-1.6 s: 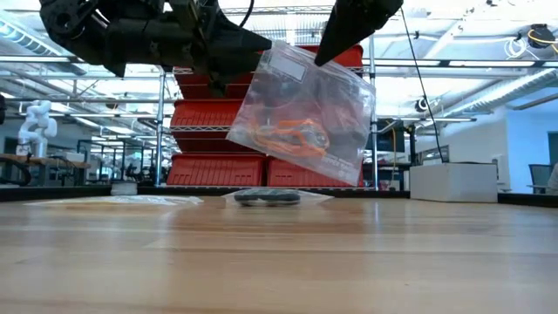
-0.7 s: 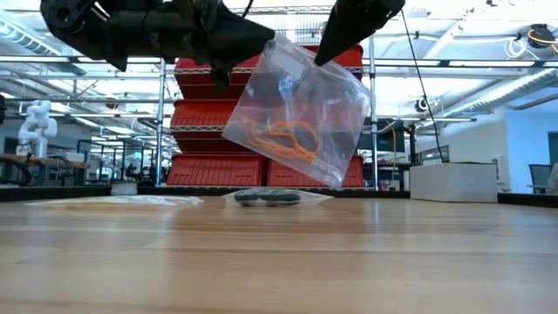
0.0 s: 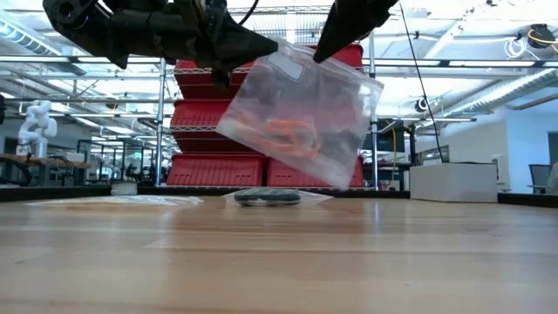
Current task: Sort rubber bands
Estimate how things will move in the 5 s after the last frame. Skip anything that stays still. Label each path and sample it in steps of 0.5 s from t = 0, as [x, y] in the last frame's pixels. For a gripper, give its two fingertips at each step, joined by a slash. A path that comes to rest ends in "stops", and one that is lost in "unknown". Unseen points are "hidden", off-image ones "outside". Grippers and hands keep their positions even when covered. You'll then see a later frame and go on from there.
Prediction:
clear zip bag of orange rubber bands: [303, 112] [302, 117] [300, 122] [299, 126] [294, 127] [297, 127] [298, 126] [296, 122] [339, 123] [417, 154] [451, 198]
robot's left gripper: [277, 49]/[277, 48] [276, 53]/[276, 53] [275, 58]/[275, 57] [275, 59]/[275, 59] [276, 59]/[276, 58] [276, 58]/[276, 58] [276, 58]/[276, 58] [276, 57]/[276, 57] [297, 36]/[297, 36] [385, 83]/[385, 83] [394, 118]/[399, 115]
robot's right gripper: [315, 60]/[315, 60] [288, 25]/[290, 34] [275, 52]/[276, 59] [284, 62]/[284, 63] [316, 83]/[316, 84] [358, 103]/[358, 103] [382, 109]/[382, 109] [400, 110]/[396, 113] [471, 95]/[469, 96] [523, 35]/[523, 35] [459, 111]/[459, 111]

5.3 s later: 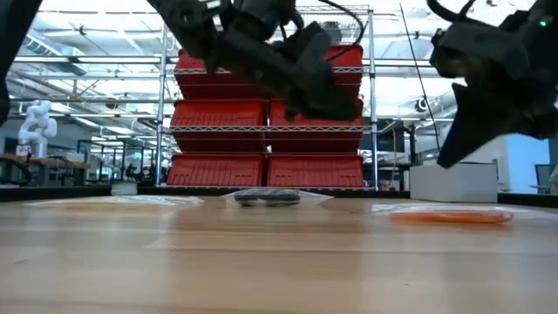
clear zip bag of orange rubber bands: [458, 212] [459, 212] [456, 210] [456, 210] [457, 210] [457, 210] [457, 210] [453, 210] [446, 209] [439, 209] [438, 208]
robot's left gripper: [356, 116]/[363, 110] [287, 187]/[288, 187] [287, 196]/[287, 195] [274, 171]/[275, 171] [254, 198]/[254, 198] [252, 173]/[252, 173] [245, 200]/[245, 201] [243, 176]/[243, 176] [249, 165]/[249, 165] [249, 143]/[249, 143] [202, 92]/[202, 91]
robot's right gripper: [440, 162]/[440, 162] [471, 214]/[471, 214] [459, 212]/[459, 212] [429, 180]/[429, 180] [363, 162]/[363, 162] [355, 164]/[355, 164] [367, 179]/[367, 179] [403, 195]/[403, 195] [398, 207]/[398, 207] [383, 178]/[383, 178] [398, 109]/[398, 109]

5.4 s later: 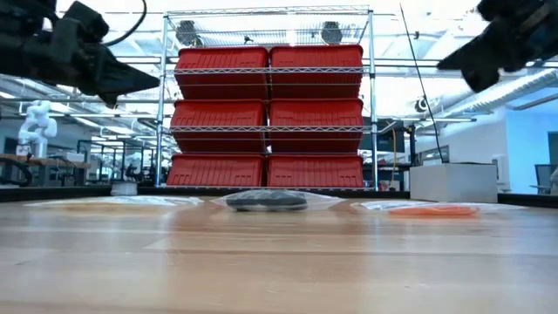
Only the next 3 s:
robot's left gripper: [161, 86]/[161, 86] [157, 87]/[157, 87] [156, 96]/[156, 96] [154, 100]/[154, 100] stops
robot's right gripper: [435, 69]/[435, 69] [429, 65]/[429, 65] [422, 84]/[422, 84] [420, 102]/[420, 102] stops

